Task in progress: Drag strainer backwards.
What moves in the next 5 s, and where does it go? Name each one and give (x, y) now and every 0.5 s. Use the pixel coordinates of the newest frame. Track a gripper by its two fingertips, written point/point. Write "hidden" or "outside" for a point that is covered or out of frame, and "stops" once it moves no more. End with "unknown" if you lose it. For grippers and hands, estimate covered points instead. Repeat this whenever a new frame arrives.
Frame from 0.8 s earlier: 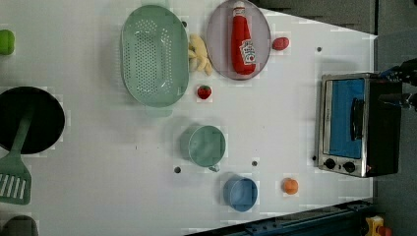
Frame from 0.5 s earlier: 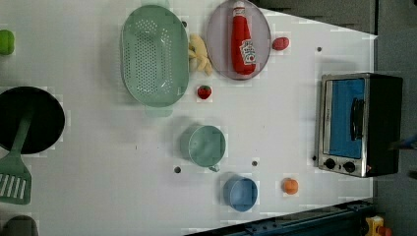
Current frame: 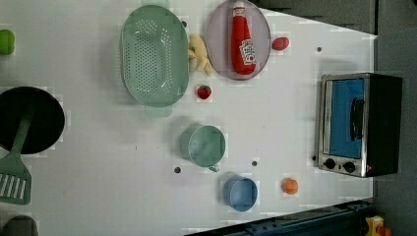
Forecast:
green oval strainer: (155, 56) (155, 56) (155, 56) (155, 56) (155, 57) (153, 61) (153, 68) (155, 85) (159, 107) (160, 128) (159, 146)
black robot gripper: outside (261, 99)/(285, 130) (215, 73)/(228, 109) (179, 57)/(184, 94) (159, 54)/(161, 89) (152, 64)/(155, 98) (147, 74)/(151, 107) (149, 91)/(153, 125) (150, 113)/(156, 146) (148, 133)/(154, 167) (143, 151)/(150, 185)

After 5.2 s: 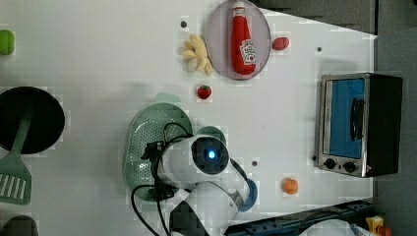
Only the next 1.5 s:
green oval strainer: (158, 153) (157, 160) (157, 164) (157, 164)
black robot gripper: (141, 157)/(149, 191) (144, 164)/(153, 199) (197, 143)/(209, 180) (264, 112)/(279, 152)

